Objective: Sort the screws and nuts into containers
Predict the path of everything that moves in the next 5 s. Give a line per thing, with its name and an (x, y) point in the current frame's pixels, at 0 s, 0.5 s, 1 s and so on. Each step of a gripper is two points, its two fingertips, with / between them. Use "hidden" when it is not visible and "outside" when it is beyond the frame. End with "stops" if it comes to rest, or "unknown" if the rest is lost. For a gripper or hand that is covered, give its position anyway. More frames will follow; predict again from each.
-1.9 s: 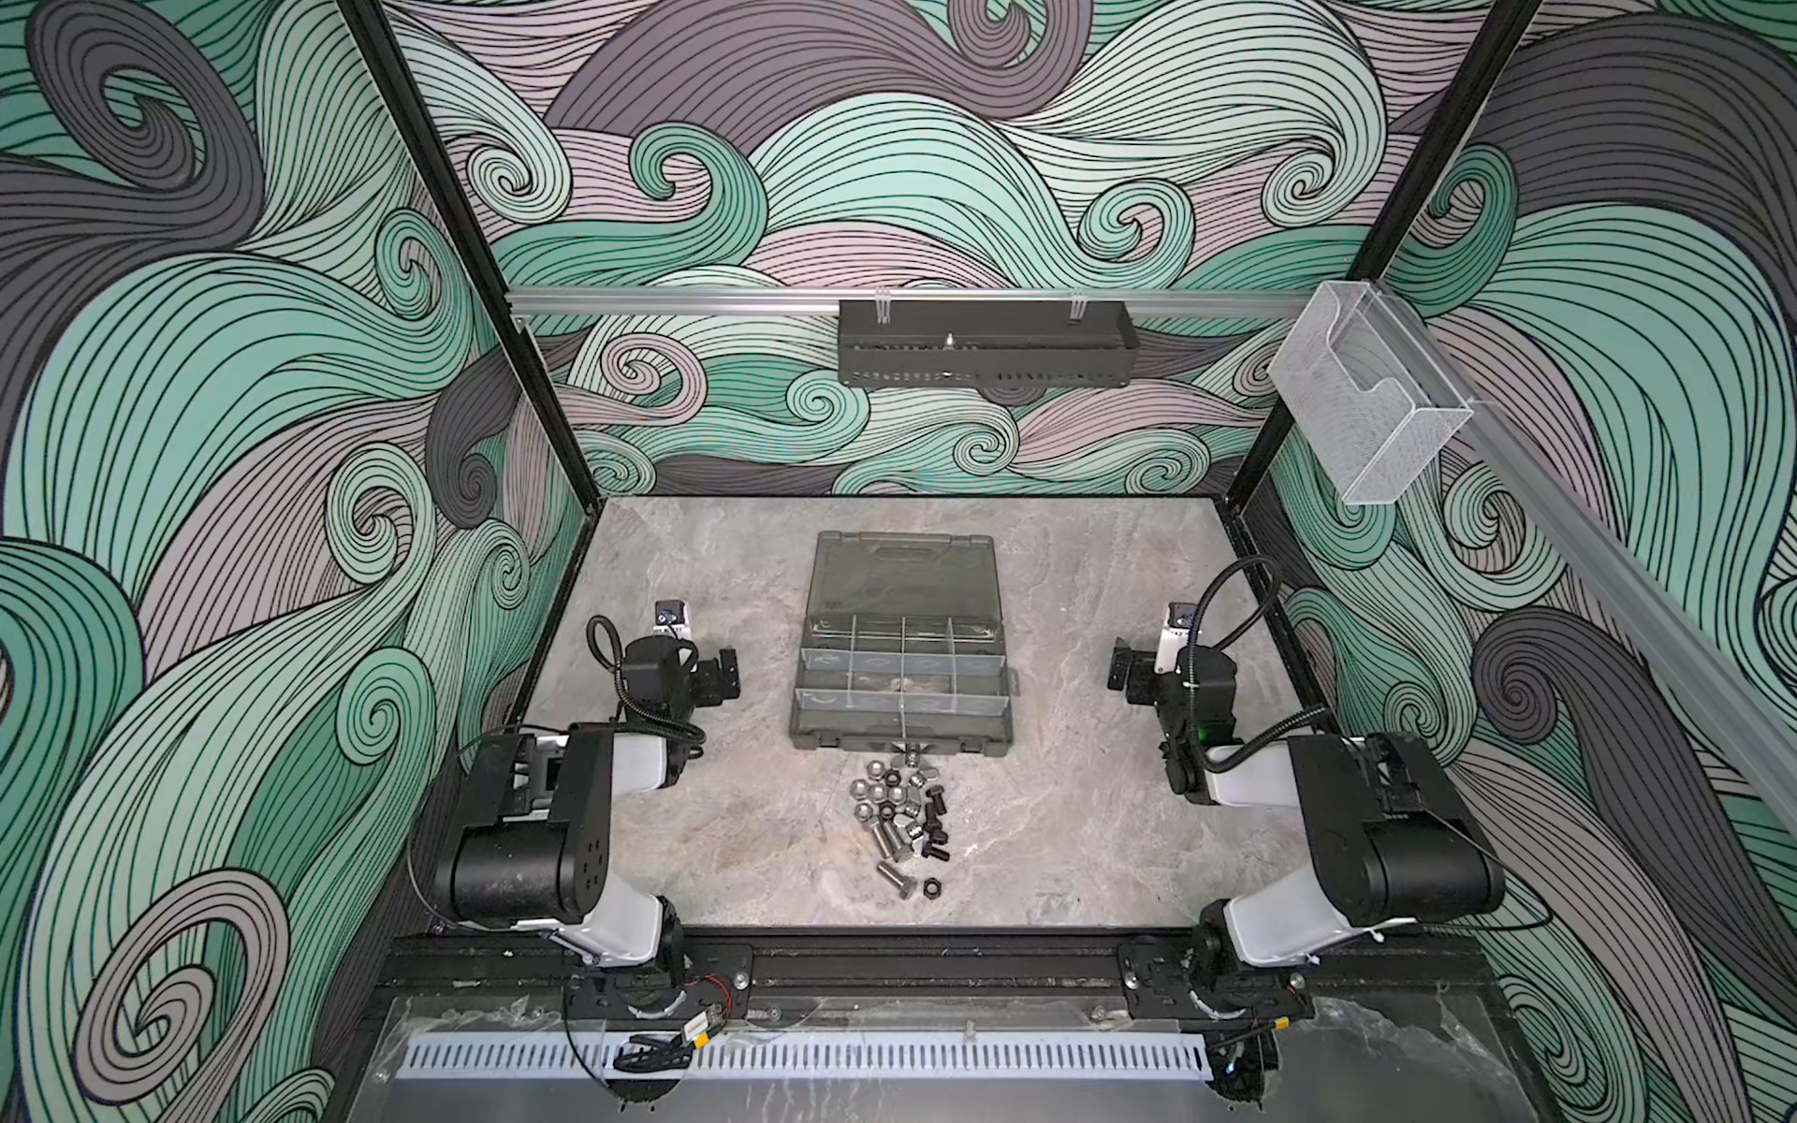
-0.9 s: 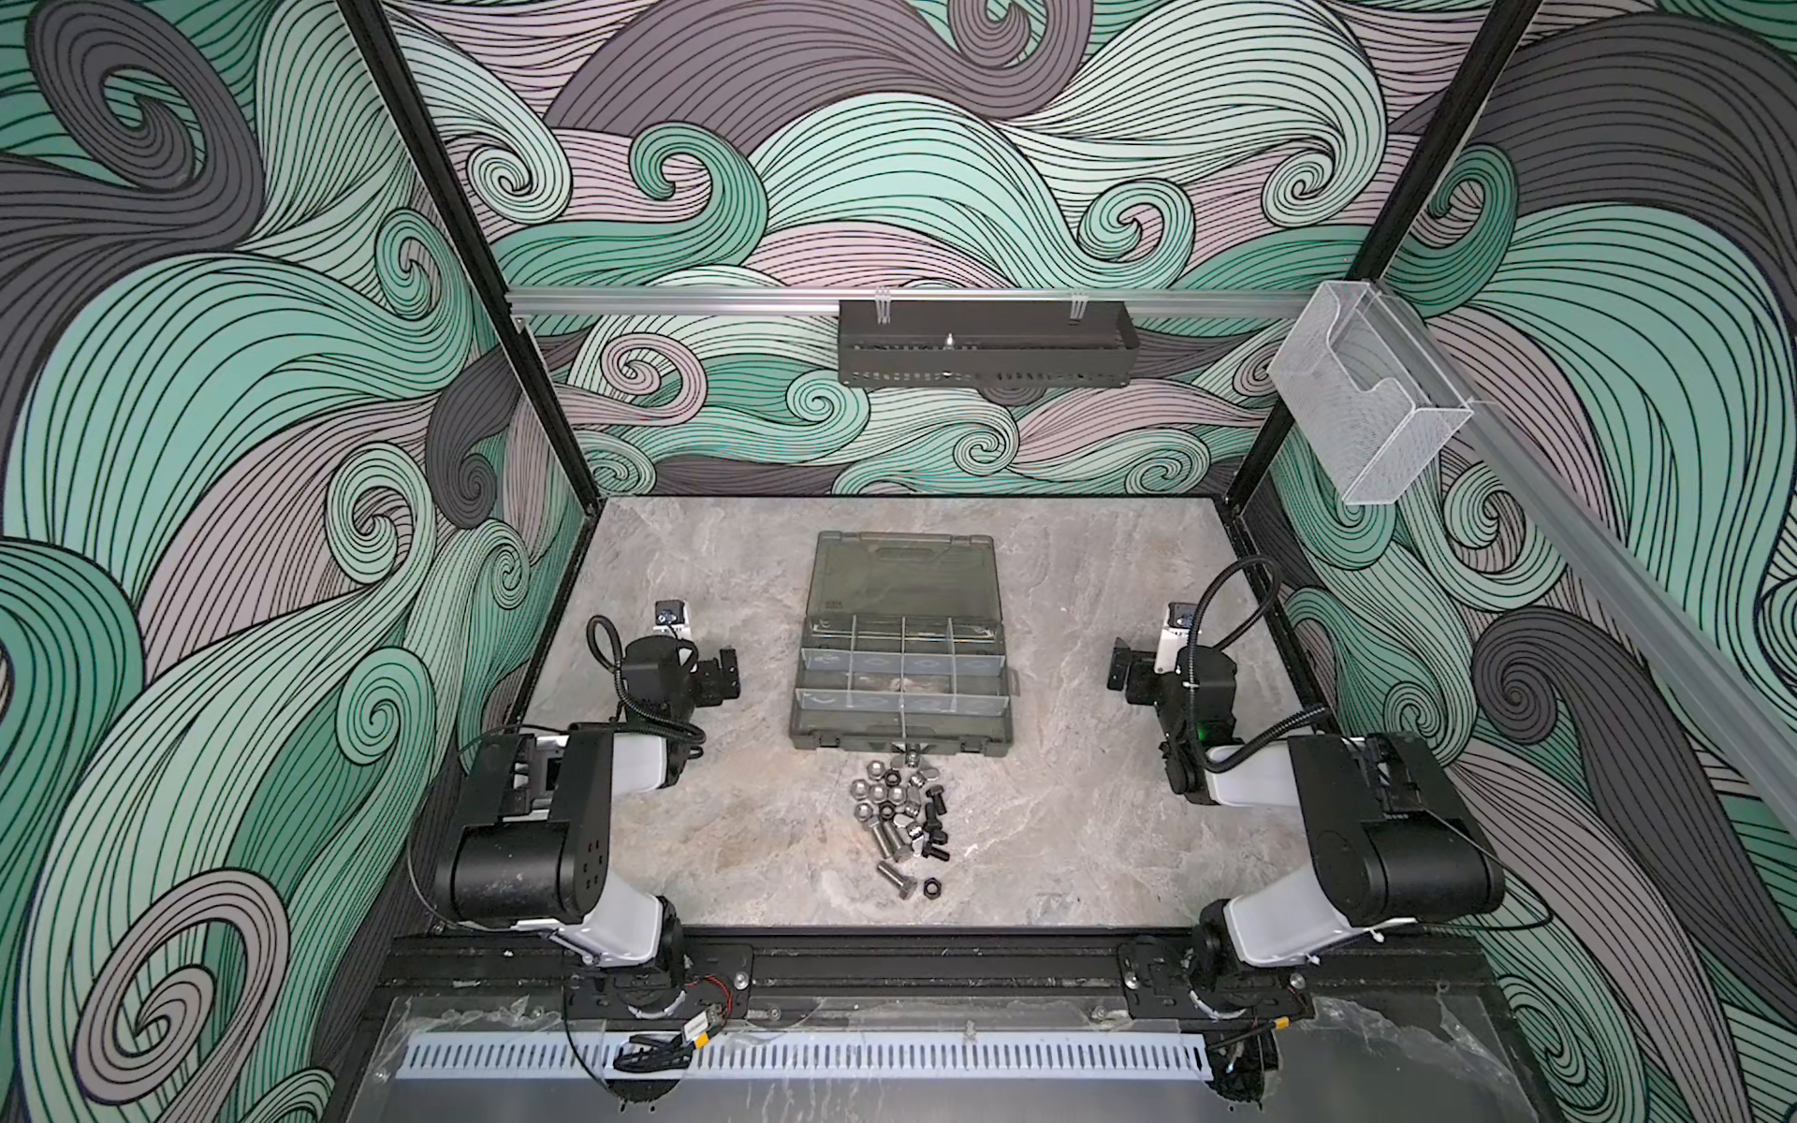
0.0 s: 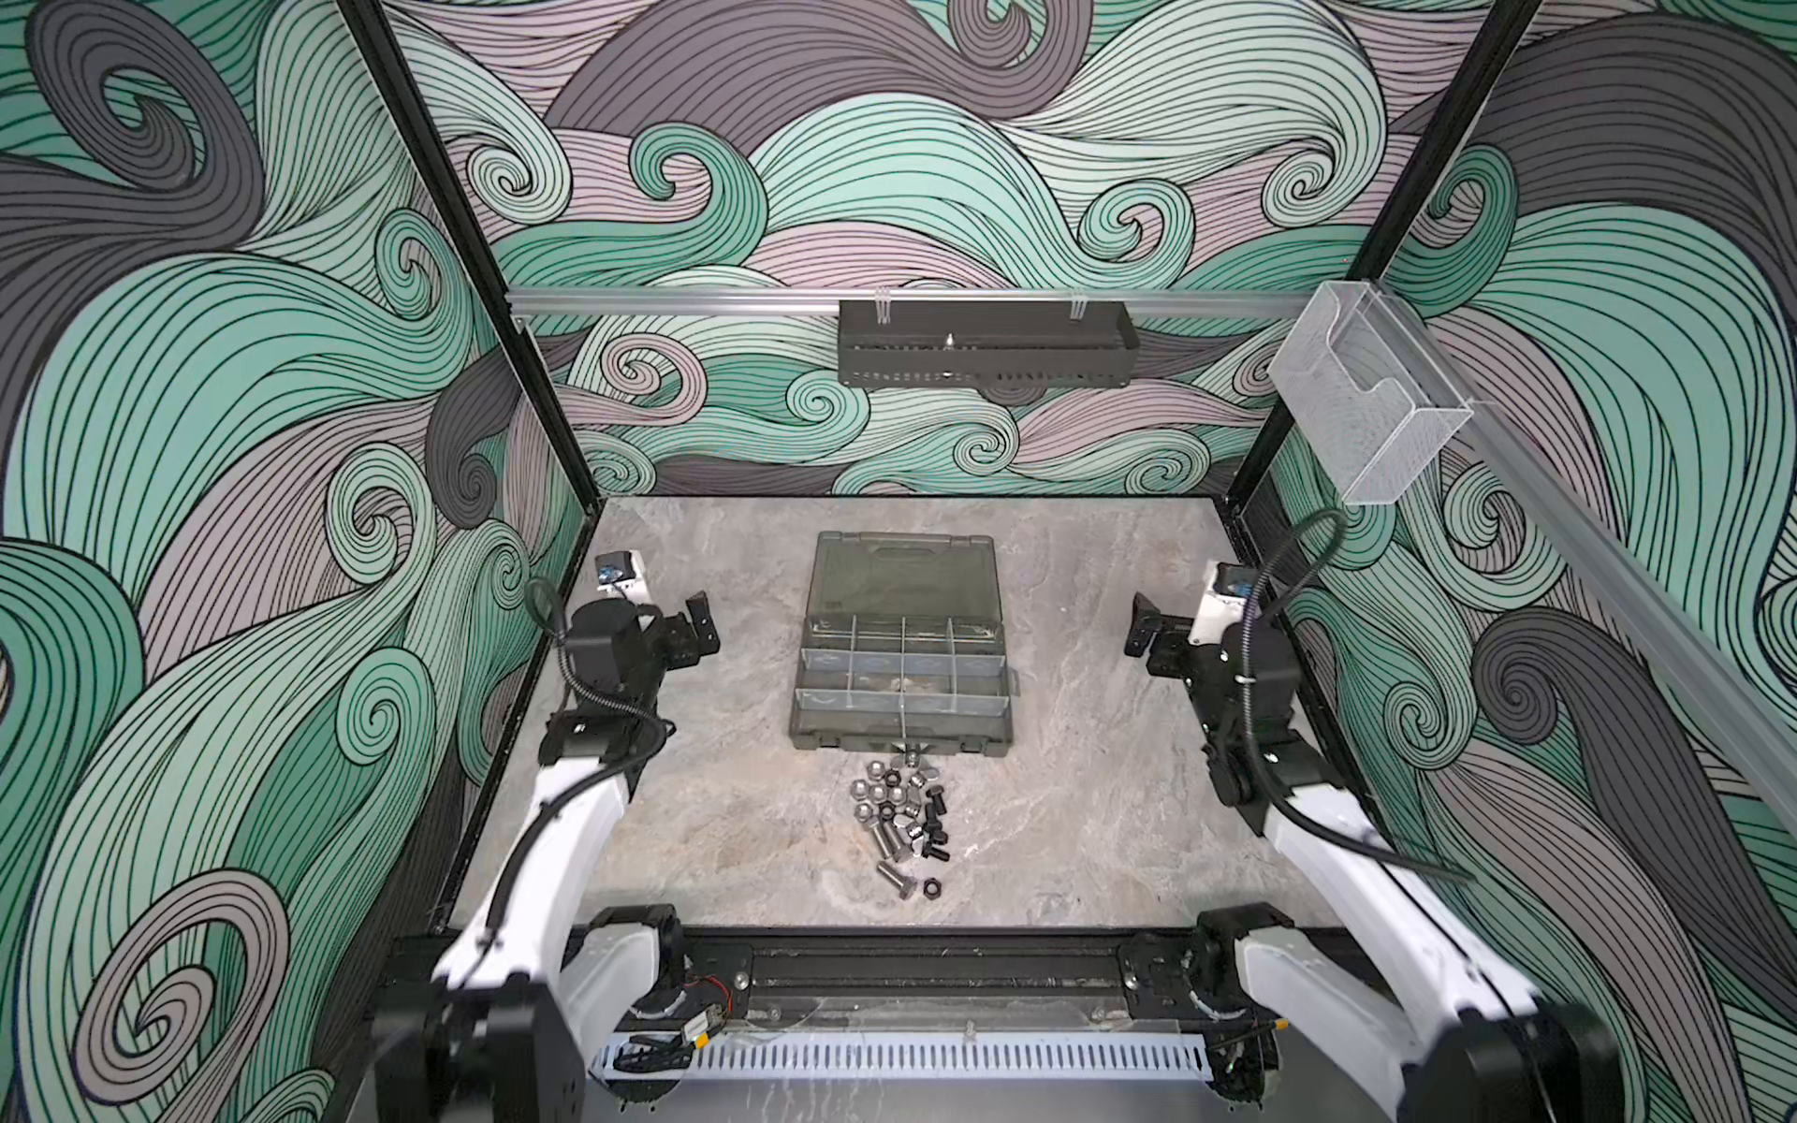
robot's left gripper: (635, 614)/(706, 599) (713, 689)/(774, 669) (756, 728)/(816, 712) (767, 723)/(825, 710) stops
robot's right gripper: (1135, 600)/(1209, 609) (1026, 721)/(1087, 715) (968, 780)/(1010, 770) (936, 779)/(962, 770) (929, 798)/(950, 789) (937, 803)/(953, 796) (943, 802)/(952, 798) (943, 801)/(950, 798) (944, 777)/(951, 774) (966, 720)/(972, 718) (960, 723)/(974, 717)

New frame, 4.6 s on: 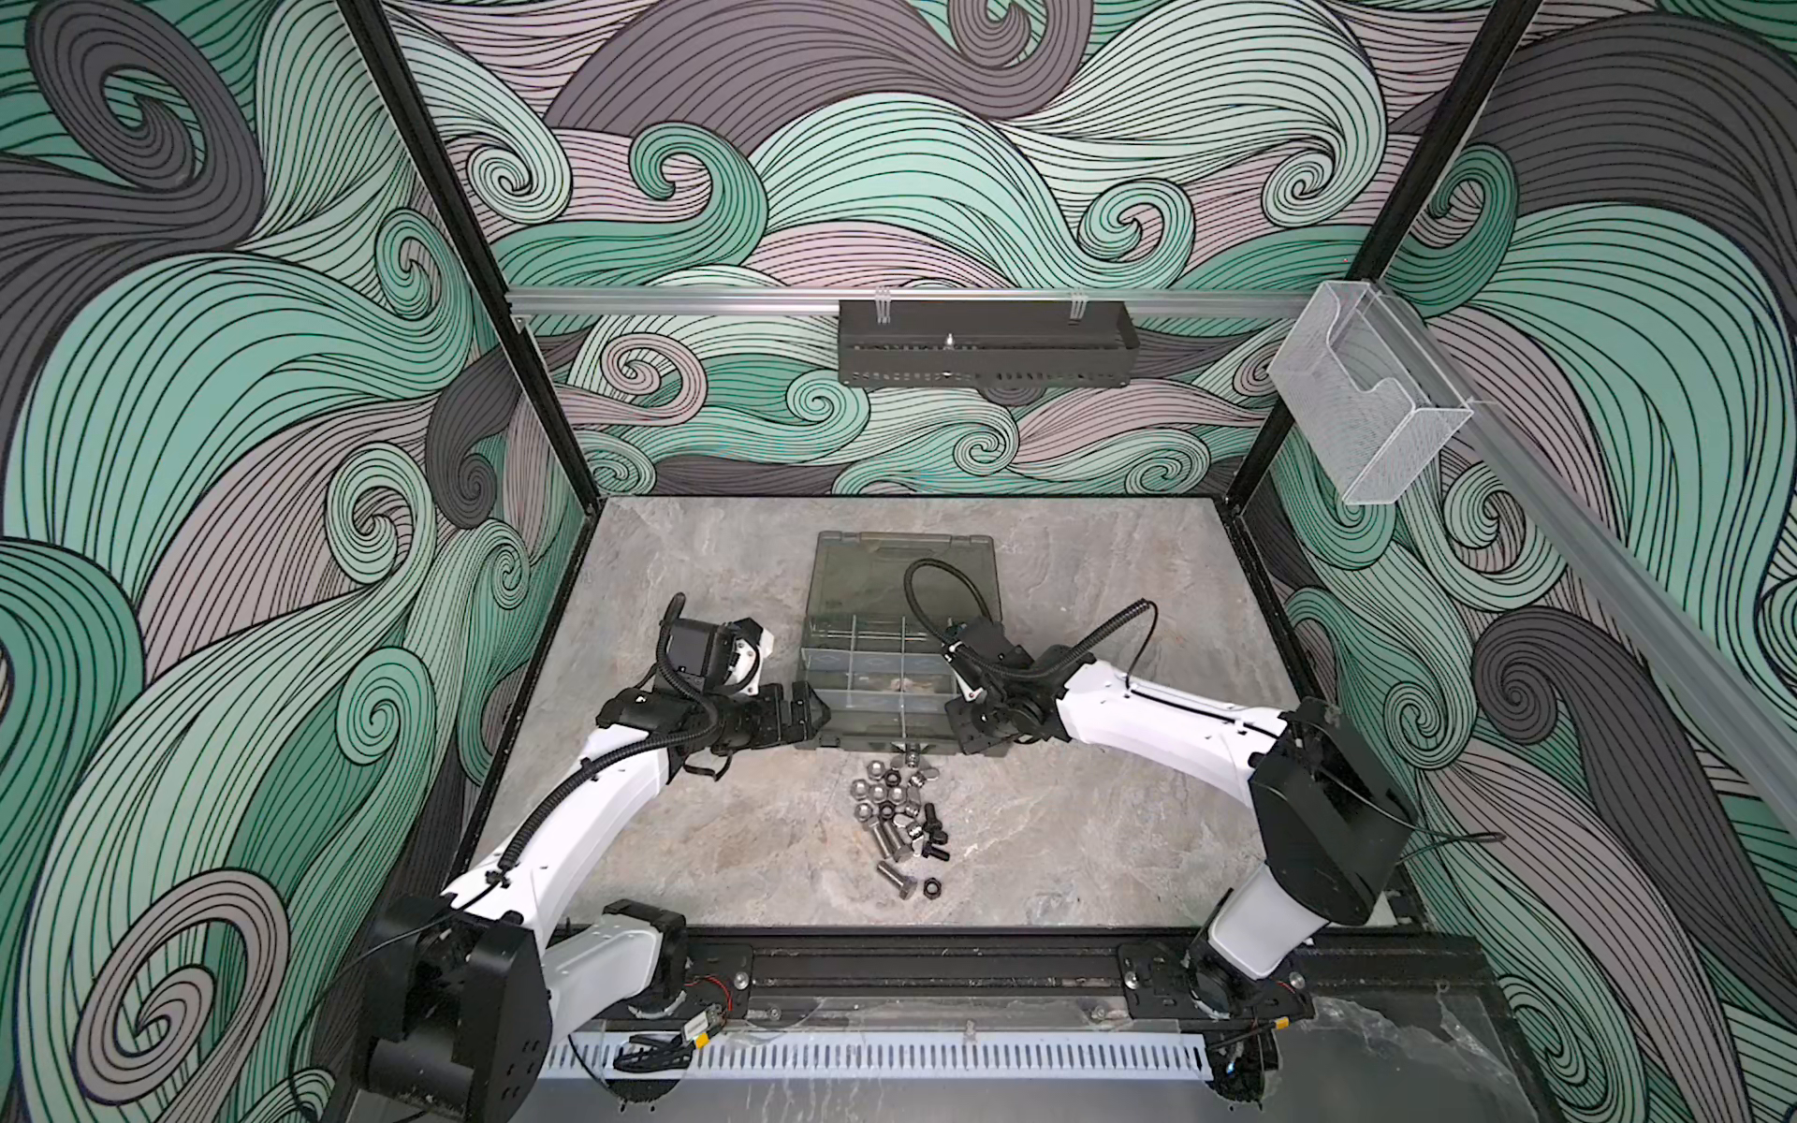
robot's right gripper: (967, 724)/(973, 722) (958, 721)/(974, 715) (957, 717)/(973, 711) (962, 741)/(978, 734) (952, 775)/(968, 767) (933, 794)/(950, 785) (925, 807)/(941, 799) (924, 813)/(940, 805) (928, 815)/(937, 811) (928, 802)/(934, 799) (944, 754)/(951, 751)

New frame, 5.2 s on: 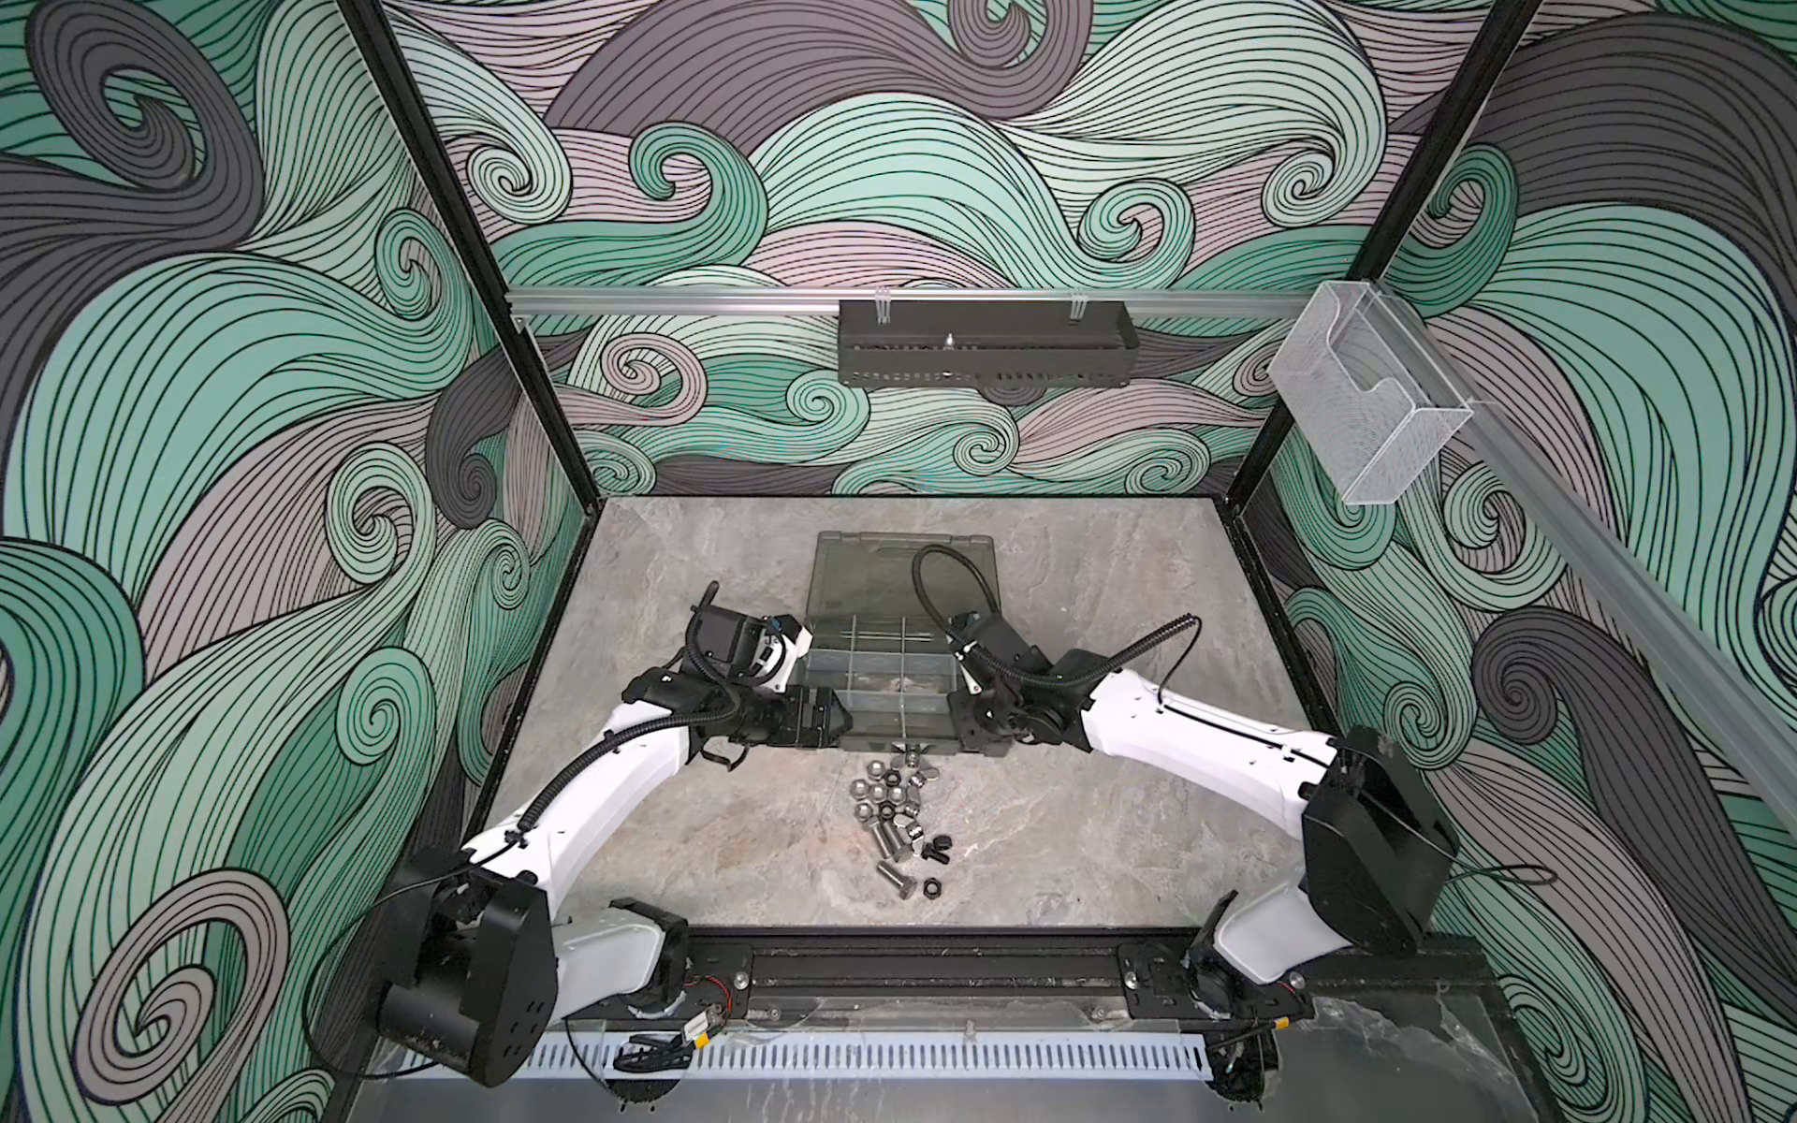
robot's left gripper: (799, 724)/(851, 724) (840, 766)/(889, 774) (860, 793)/(907, 803) (896, 809)/(938, 829) (910, 828)/(947, 853) (915, 834)/(947, 861) (928, 843)/(953, 868) (933, 856)/(950, 877) (942, 853)/(958, 872) (943, 842)/(958, 862) (938, 840)/(949, 855)
robot's right gripper: (961, 716)/(967, 714) (963, 696)/(972, 693) (954, 698)/(972, 692) (982, 708)/(1003, 703) (1010, 740)/(1032, 736) (1020, 752)/(1042, 747) (1026, 759)/(1049, 755) (1029, 766)/(1051, 761) stops

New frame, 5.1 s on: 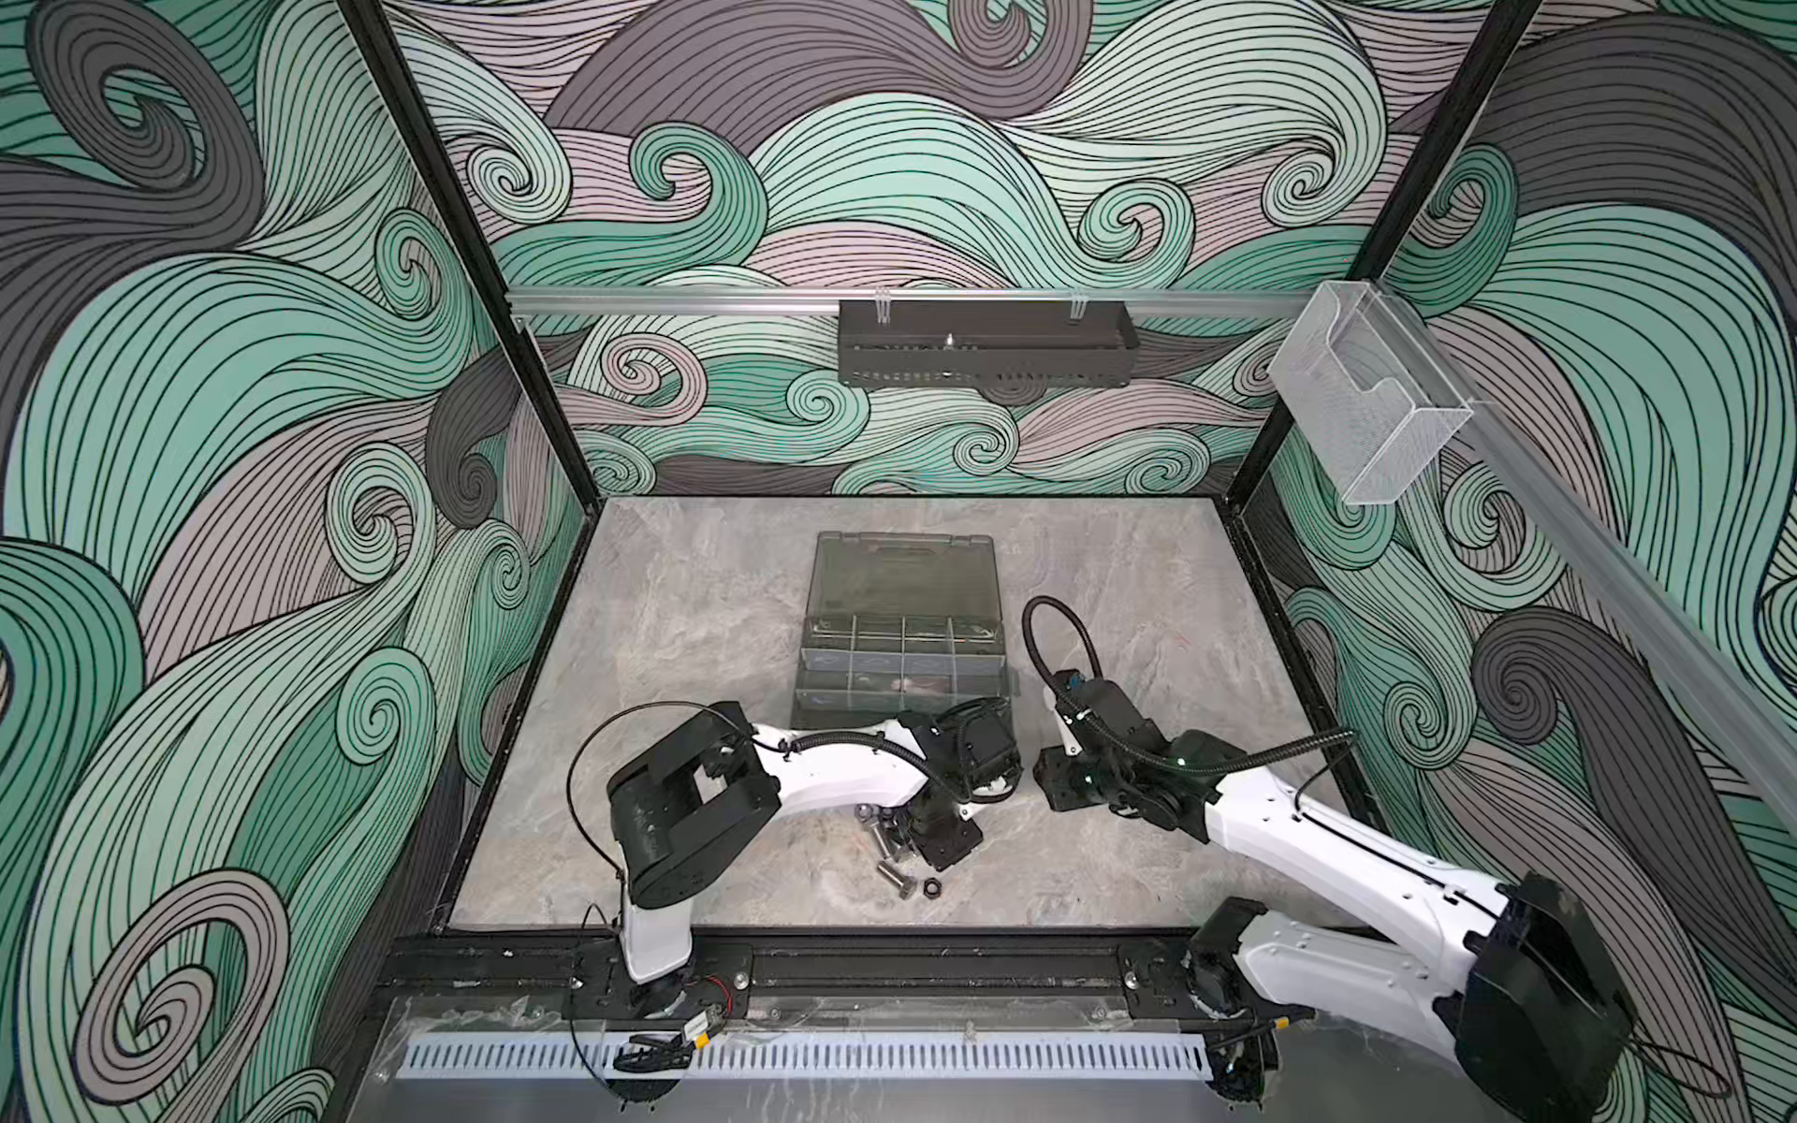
robot's left gripper: (938, 842)/(947, 856) (940, 846)/(944, 851) (964, 743)/(968, 747) (950, 700)/(954, 703) (937, 704)/(951, 715) (915, 697)/(931, 707) (862, 690)/(878, 699) (834, 700)/(851, 709) (829, 702)/(847, 711) (822, 696)/(841, 704) (805, 684)/(824, 689)
robot's right gripper: (1036, 775)/(1058, 771) (1037, 772)/(1060, 768) (1047, 761)/(1070, 758) (1056, 772)/(1079, 770) (1058, 777)/(1082, 775) (1057, 779)/(1082, 776) (1051, 786)/(1075, 783) (1039, 787)/(1061, 784) (993, 793)/(1015, 787) (939, 804)/(960, 796) (921, 814)/(942, 805)

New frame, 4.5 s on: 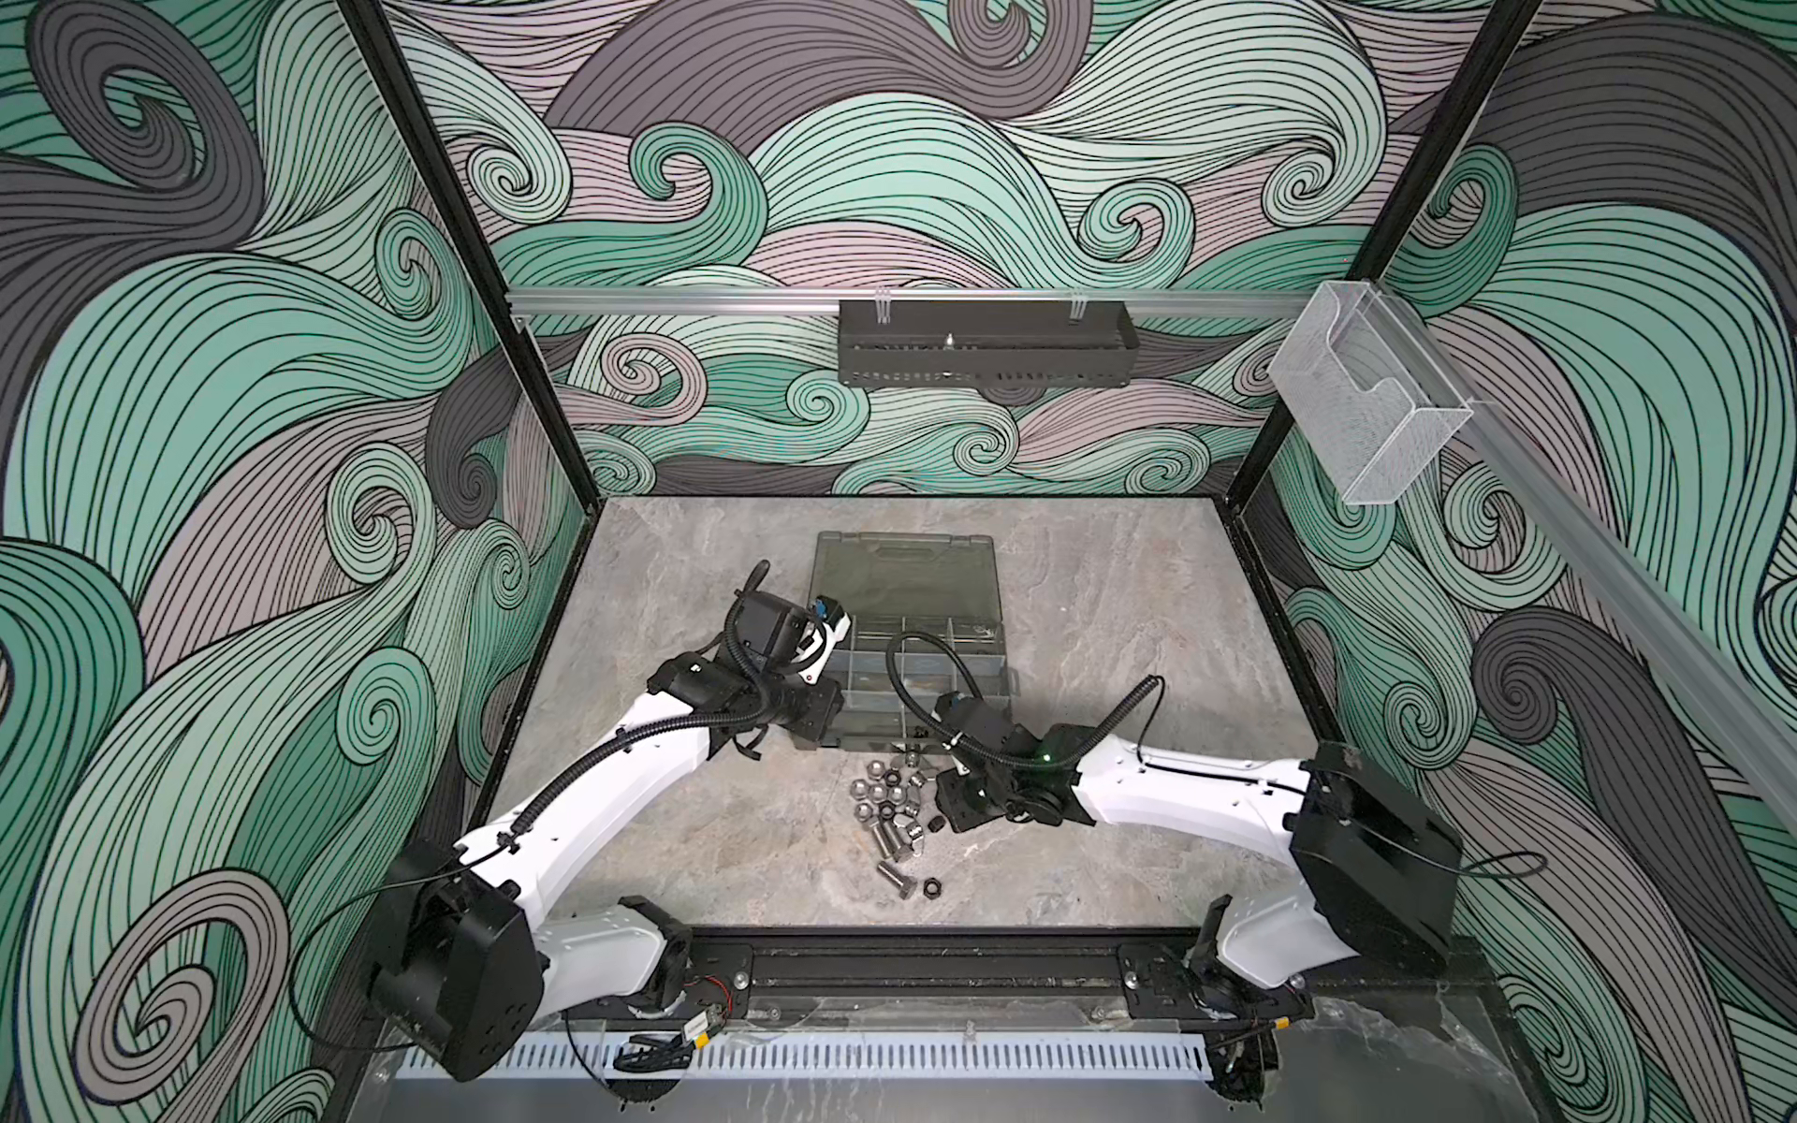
robot's left gripper: (822, 696)/(841, 704) (805, 684)/(824, 689) (800, 681)/(820, 685) (793, 678)/(813, 681) (792, 677)/(812, 679) (793, 677)/(813, 680) (795, 678)/(814, 681) (797, 680)/(817, 682) (807, 684)/(826, 687) (821, 692)/(839, 696) (888, 760)/(907, 773)
robot's right gripper: (939, 804)/(960, 796) (921, 814)/(942, 805) (928, 828)/(946, 820) (927, 826)/(940, 820) (911, 756)/(923, 751) (864, 713)/(879, 707) (863, 714)/(881, 707) (877, 701)/(896, 693) (927, 734)/(946, 727) (960, 754)/(981, 749) (1011, 758)/(1034, 755)

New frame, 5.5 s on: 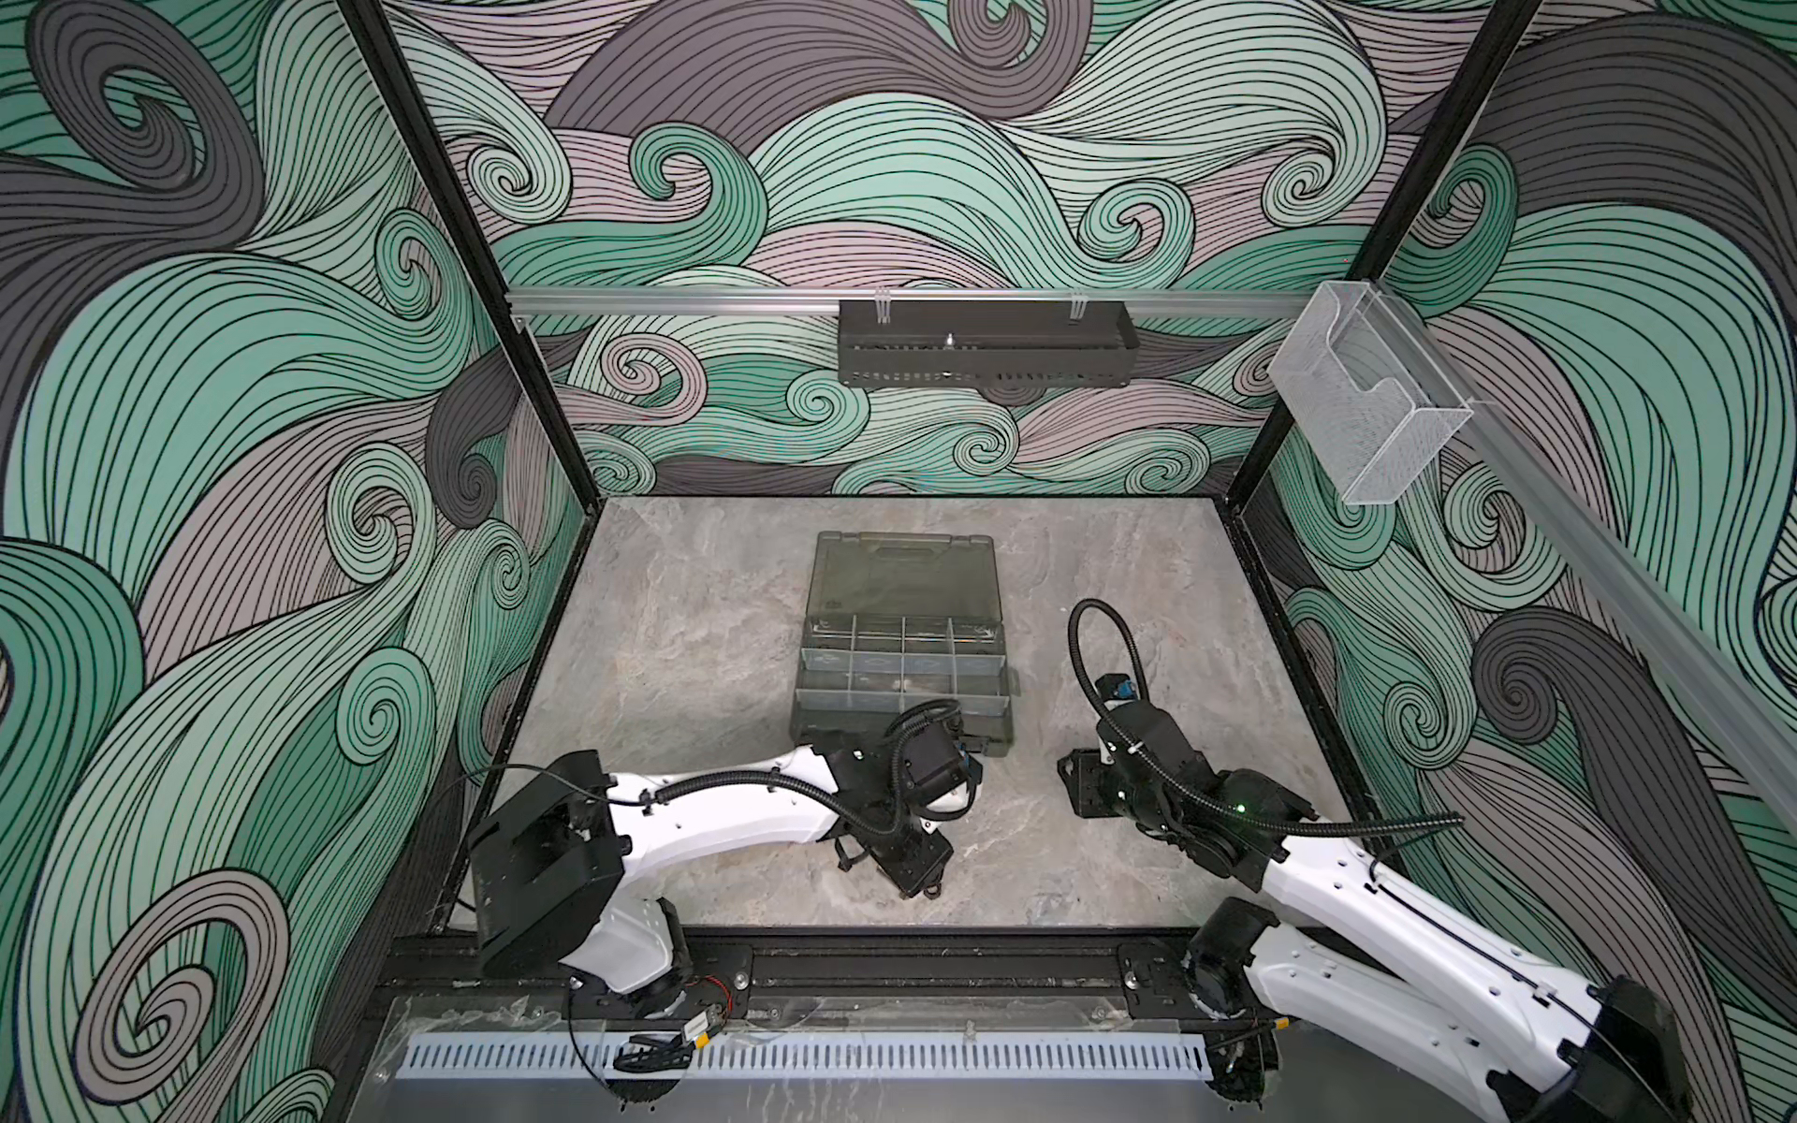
black nut: (932, 887) hidden hidden hidden hidden hidden hidden (809, 716) hidden hidden hidden
robot's left gripper: (915, 858)/(937, 881) (924, 877)/(946, 903) (924, 873)/(946, 899) (922, 875)/(943, 900) (928, 884)/(939, 899) (942, 850)/(951, 862) (889, 713)/(900, 720) (848, 709)/(859, 715) (848, 709)/(866, 718) (839, 698)/(859, 706) (815, 691)/(837, 699)
robot's right gripper: (1059, 767)/(1083, 766) (1065, 779)/(1089, 779) (1067, 780)/(1091, 780) (1068, 781)/(1092, 781) (1068, 782)/(1092, 783) (1068, 782)/(1092, 783) (1064, 770)/(1088, 771) (1065, 772)/(1089, 773) (1052, 768)/(1076, 769) (1035, 759)/(1058, 758) (980, 753)/(1002, 749)

